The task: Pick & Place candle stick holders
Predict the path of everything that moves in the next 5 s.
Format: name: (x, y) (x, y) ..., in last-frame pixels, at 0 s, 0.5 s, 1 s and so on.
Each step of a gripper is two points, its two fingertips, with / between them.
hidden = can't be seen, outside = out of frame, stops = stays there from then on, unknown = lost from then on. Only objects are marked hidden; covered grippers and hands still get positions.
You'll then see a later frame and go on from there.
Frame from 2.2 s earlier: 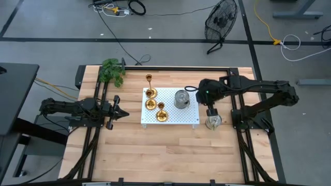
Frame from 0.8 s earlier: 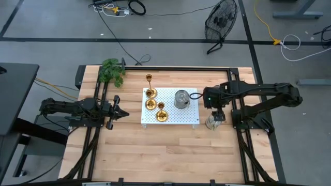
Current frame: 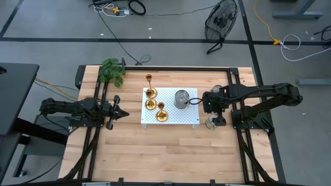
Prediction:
robot's right gripper: (212, 122)/(210, 109) (212, 124)/(209, 111) (210, 126)/(207, 113) (210, 124)/(208, 111) (217, 127)/(215, 114) (218, 126)/(216, 113) (215, 127)/(212, 114) stops

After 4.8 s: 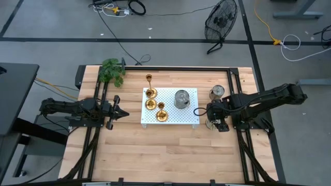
silver glass candle holder: (213, 121) (214, 121) (214, 120) (216, 116) (215, 106) (206, 94) (199, 87) (193, 87) (190, 89) stops
robot's right gripper: (215, 127)/(212, 115) (216, 126)/(213, 115) (216, 126)/(214, 114) (218, 121)/(217, 109) (216, 109)/(217, 97) (206, 96)/(208, 85) (199, 90)/(200, 78) (194, 91)/(193, 79) (190, 92)/(190, 80) (189, 93)/(188, 81) (188, 95)/(187, 82)

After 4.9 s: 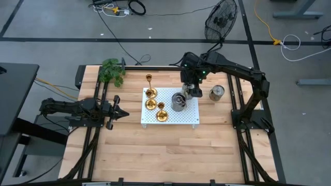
robot's right gripper: (188, 95)/(187, 82) (188, 94)/(187, 82) (187, 94)/(187, 81) (193, 91)/(193, 77) (202, 91)/(204, 78) (210, 92)/(214, 80) (214, 91)/(222, 82) (213, 92)/(222, 84) (212, 94)/(222, 87) stops

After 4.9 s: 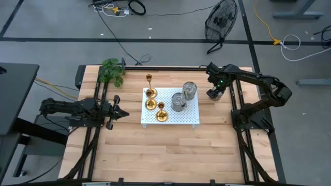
silver glass candle holder: (217, 93) (217, 93) (217, 93) (217, 92) (217, 92) (218, 91) (216, 90) (211, 94) (208, 103) (205, 111) (200, 111)
robot's right gripper: (212, 96)/(220, 89) (211, 96)/(220, 89) (212, 95)/(220, 89) (212, 95)/(220, 89) (214, 96)/(222, 89) (214, 93)/(221, 85) (214, 92)/(220, 83) (210, 96)/(214, 85) (211, 108)/(209, 95) (212, 116)/(204, 104) (209, 116)/(202, 103)

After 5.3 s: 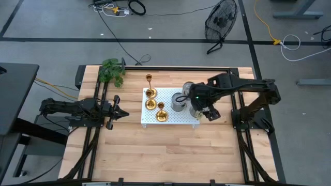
robot's right gripper: (203, 115)/(197, 101) (199, 112)/(194, 98) (198, 111)/(193, 98) (197, 111)/(193, 98) (197, 112)/(193, 99) (198, 113)/(194, 100) (197, 114)/(193, 100) (197, 114)/(192, 100) (196, 114)/(192, 100) (196, 113)/(192, 98) (200, 118)/(194, 103)

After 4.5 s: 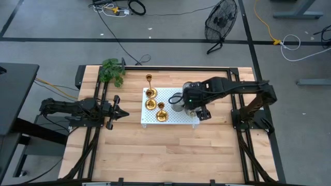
robot's right gripper: (196, 113)/(192, 98) (200, 119)/(194, 105) (200, 122)/(195, 112) (200, 120)/(198, 116) (198, 119)/(198, 119) (197, 119)/(197, 119) (196, 116)/(196, 116) (195, 112)/(195, 112) (195, 110)/(195, 110) (198, 114)/(198, 114) (200, 111)/(200, 111)

